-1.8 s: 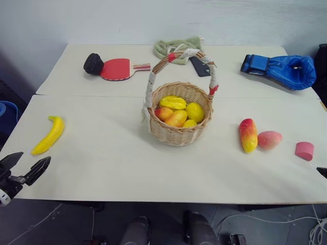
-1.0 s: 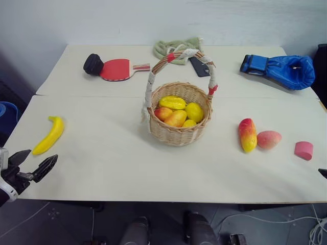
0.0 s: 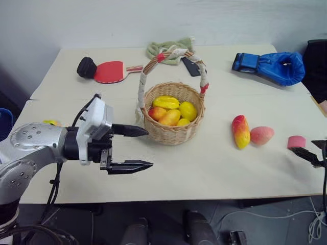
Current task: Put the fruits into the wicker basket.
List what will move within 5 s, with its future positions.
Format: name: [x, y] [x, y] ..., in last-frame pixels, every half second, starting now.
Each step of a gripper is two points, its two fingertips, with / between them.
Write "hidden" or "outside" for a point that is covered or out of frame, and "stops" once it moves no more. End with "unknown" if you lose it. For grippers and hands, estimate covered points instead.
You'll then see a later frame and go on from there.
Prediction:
yellow banana: [46, 140] hidden hidden hidden hidden hidden [42, 135] [58, 133] [102, 138] [166, 101] [171, 104]
pink foam block: [296, 144] [295, 138] [306, 148] [318, 159] [323, 164] [323, 166] [324, 169] [324, 170] [324, 169] [320, 165] [321, 166]
wicker basket: [172, 106] [172, 106] [173, 106] [173, 106] [174, 105] [176, 104] [177, 103] [178, 103] [179, 103] [174, 102] [176, 101]
left gripper: [149, 133]/[153, 164] [155, 129]/[159, 159] [159, 125]/[163, 155] [163, 121]/[167, 151] [147, 120]/[151, 146] [108, 124]/[112, 140] [70, 128]/[74, 134] [67, 129]/[72, 132] [105, 133]/[113, 142] [169, 97]/[178, 104] [181, 93]/[187, 97]
right gripper: [290, 148]/[311, 141] [283, 143]/[301, 136] [296, 153]/[312, 146] [310, 163]/[323, 157] [299, 162]/[310, 153] [261, 156]/[267, 137] [223, 150]/[224, 121] [211, 143]/[212, 111] [219, 134]/[224, 106] [217, 135]/[226, 106] [215, 132]/[227, 104]

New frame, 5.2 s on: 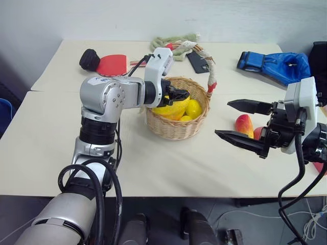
yellow banana: [173, 106] [186, 108] [186, 108] [184, 107] [181, 107] stops
red and yellow mango: [244, 130] [244, 130] [244, 130] [241, 130] [233, 122] [190, 98] [177, 99] [174, 96] [174, 96] [170, 96] [173, 96]
pink peach: [265, 135] [265, 134] [265, 135] hidden hidden [257, 133] hidden [261, 132] [259, 132] [242, 114] [170, 93]
wicker basket: [177, 101] [176, 100] [177, 100] [175, 100] [172, 100] [171, 100] [173, 100] [173, 100] [173, 100] [169, 100] [173, 100]
left gripper: [186, 92]/[190, 94] [176, 75]/[192, 91] [154, 100]/[155, 130] [152, 95]/[156, 124] [147, 90]/[152, 118] [140, 85]/[146, 114] [144, 85]/[149, 114] [157, 91]/[161, 120] [162, 86]/[166, 115] [152, 82]/[158, 111] [143, 81]/[151, 109]
right gripper: [215, 131]/[227, 104] [215, 132]/[228, 106] [234, 119]/[255, 115] [228, 125]/[244, 118] [223, 120]/[238, 114] [178, 95]/[195, 85] [173, 96]/[190, 86] [241, 125]/[263, 118] [246, 126]/[261, 122] [226, 111]/[246, 106] [153, 96]/[174, 85]

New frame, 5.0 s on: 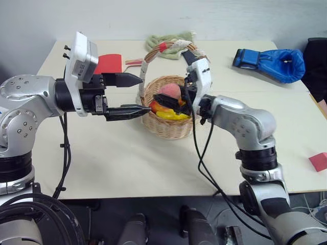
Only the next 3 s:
yellow banana: [181, 109] [180, 108] [176, 108] [169, 104] [239, 102] [251, 104] [256, 108]
red and yellow mango: [173, 96] [172, 96] [168, 96] [171, 94] [253, 90] [269, 95] [276, 100]
pink peach: [170, 93] [154, 101] [149, 101] [151, 89] [226, 86] [243, 87] [250, 90]
pink foam block: [319, 162] [319, 161] [315, 156] [316, 157] hidden hidden [320, 162]
wicker basket: [173, 100] [172, 100] [168, 99] [168, 95] [247, 89] [262, 91] [269, 95]
left gripper: [143, 81]/[151, 109] [139, 81]/[149, 109] [142, 76]/[151, 105] [142, 75]/[150, 103] [156, 76]/[163, 103] [156, 78]/[161, 105] [150, 80]/[154, 104]
right gripper: [153, 96]/[174, 85] [179, 101]/[195, 91] [186, 85]/[206, 78] [193, 81]/[199, 79] [277, 82]/[283, 79] outside outside

